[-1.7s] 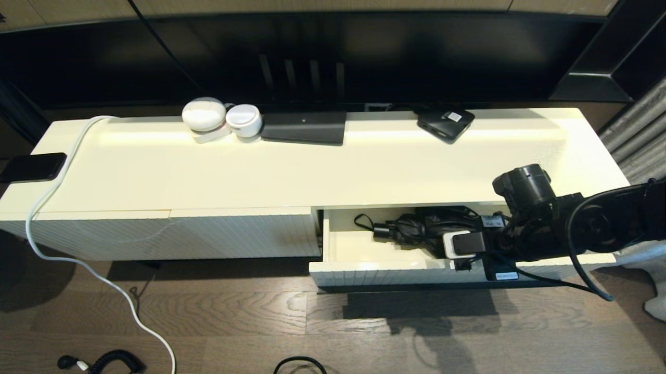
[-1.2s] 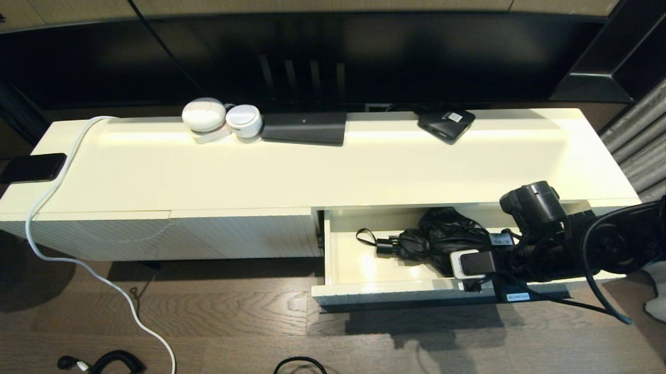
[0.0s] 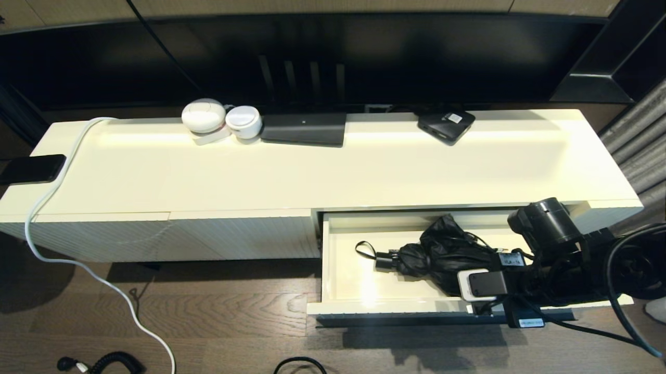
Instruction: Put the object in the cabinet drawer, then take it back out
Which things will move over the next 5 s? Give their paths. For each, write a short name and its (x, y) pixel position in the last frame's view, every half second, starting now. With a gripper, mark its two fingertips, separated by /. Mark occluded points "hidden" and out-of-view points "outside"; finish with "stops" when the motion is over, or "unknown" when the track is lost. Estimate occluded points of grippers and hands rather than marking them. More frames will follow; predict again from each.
robot's right gripper: (484, 311)/(484, 310) (482, 299)/(481, 298) (511, 272)/(510, 271) (521, 281)/(523, 265) (497, 289)/(500, 251) (483, 276)/(487, 233) (485, 273)/(490, 228) (483, 266)/(489, 222) (479, 260)/(485, 217) (476, 255)/(483, 213) (482, 265)/(488, 221)

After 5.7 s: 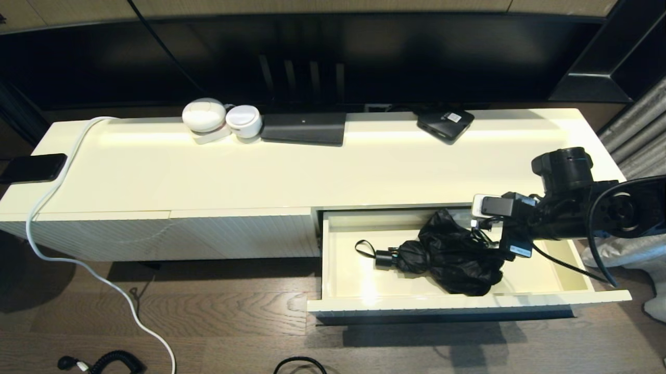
robot's right gripper: (480, 253)/(487, 208) (475, 255)/(483, 211) (470, 249)/(479, 207) (470, 250)/(479, 207) (480, 255)/(488, 210) (491, 263)/(492, 214) (497, 260)/(492, 212) (497, 267)/(489, 219) (497, 262)/(488, 214) (498, 257)/(489, 212) (485, 259)/(479, 218)

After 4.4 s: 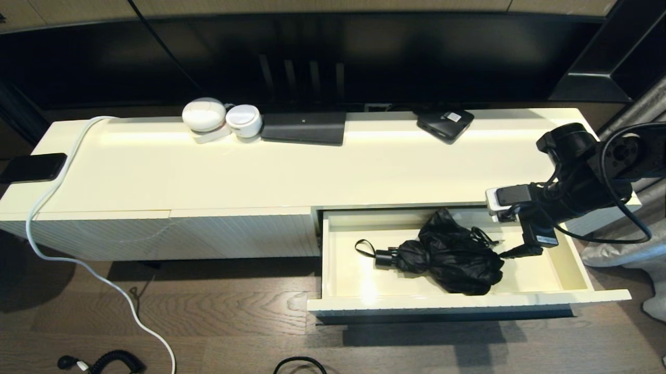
robot's right gripper: (499, 256)/(489, 210) (487, 259)/(481, 217) (480, 261)/(475, 221) (475, 253)/(471, 215) (476, 247)/(472, 209) (481, 240)/(476, 201) (485, 244)/(479, 204) (500, 261)/(489, 218) (497, 262)/(486, 219) (485, 256)/(476, 216) (481, 256)/(473, 217)

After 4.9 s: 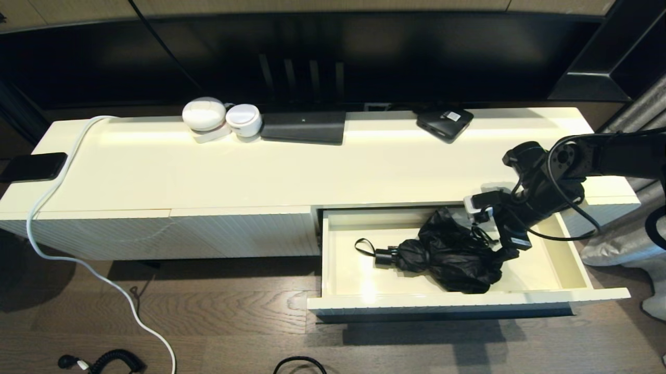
robot's right gripper: (481, 256)/(473, 217) (479, 253)/(472, 214) (478, 252)/(471, 215) (480, 236)/(479, 233) (487, 235)/(486, 234) (497, 241)/(497, 240) (505, 248)/(504, 247) (510, 250)/(510, 249) (488, 234)/(487, 231) (483, 247)/(473, 219) (490, 250)/(476, 212)

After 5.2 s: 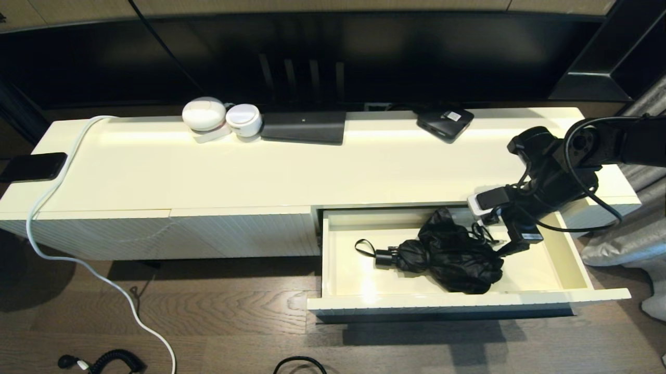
black folding umbrella: (442, 252) (442, 252) (442, 252) (442, 252) (442, 252) (442, 252) (442, 252) (441, 252) (441, 251) (445, 250) (457, 247)
black coiled cable: (481, 235) (481, 235) (481, 235) (481, 235) (481, 235) (481, 235) (480, 235) (479, 234) (478, 233) (483, 229) (496, 223)
robot's right gripper: (490, 251)/(475, 212) (488, 259)/(473, 219) (489, 266)/(472, 225) (488, 268)/(471, 227) (482, 264)/(467, 223) (479, 264)/(464, 224) (477, 265)/(462, 225) (474, 262)/(462, 229) (468, 246)/(468, 245) (469, 247)/(469, 246) (481, 234)/(481, 233)

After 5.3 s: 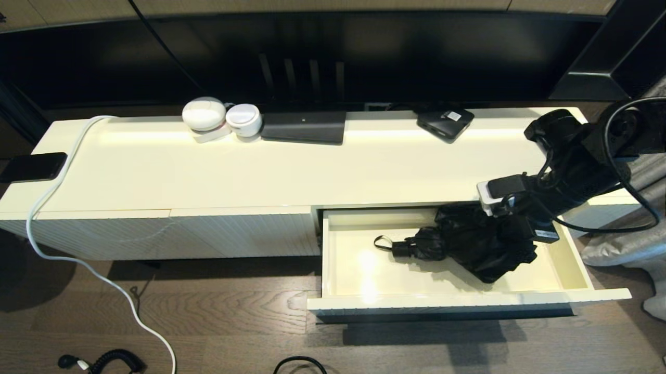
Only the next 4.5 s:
black folding umbrella: (468, 243) (488, 225) (520, 206) (521, 172) (478, 149) (454, 154) (436, 155) stops
black coiled cable: (509, 219) (538, 204) (584, 184) (586, 141) (528, 126) (499, 143) (478, 153) (477, 155) (480, 158) (484, 160)
robot's right gripper: (490, 227)/(490, 226) (512, 213)/(511, 212) (555, 193)/(554, 191) (557, 154)/(557, 152) (510, 135)/(510, 133) (479, 148)/(479, 146) (465, 151)/(466, 150) (460, 164)/(465, 146) (468, 164)/(479, 128) (499, 177)/(512, 127)

